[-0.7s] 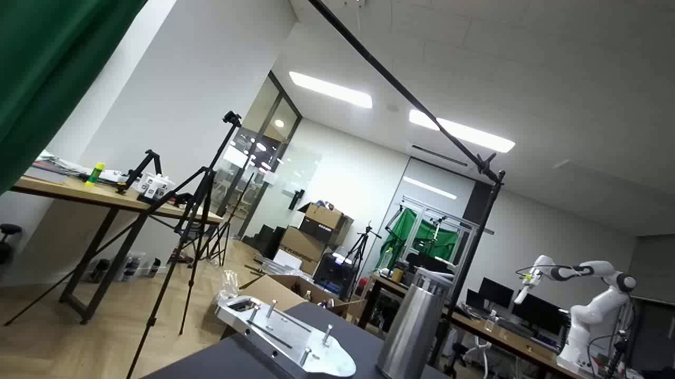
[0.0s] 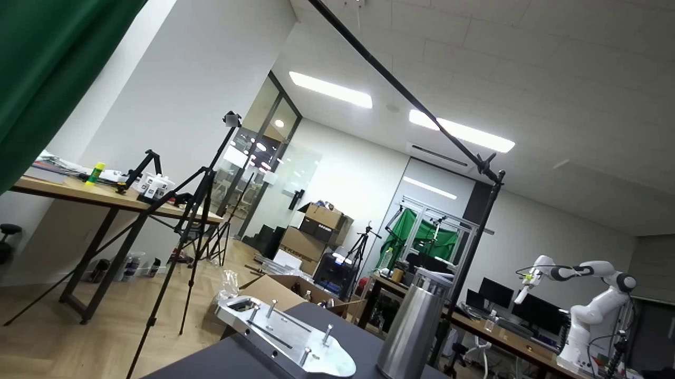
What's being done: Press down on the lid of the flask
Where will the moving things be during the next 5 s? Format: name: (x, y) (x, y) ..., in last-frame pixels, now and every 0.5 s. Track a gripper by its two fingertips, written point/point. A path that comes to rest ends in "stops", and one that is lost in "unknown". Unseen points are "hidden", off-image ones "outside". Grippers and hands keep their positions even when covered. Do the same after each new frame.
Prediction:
black robot gripper: outside outside (599, 257)/(624, 272) (527, 248)/(532, 251) (510, 250)/(515, 254) (492, 253)/(497, 256) (475, 258)/(479, 261) (456, 269)/(460, 272) (446, 277)/(450, 279) (450, 275)/(454, 277) (458, 267)/(467, 272)

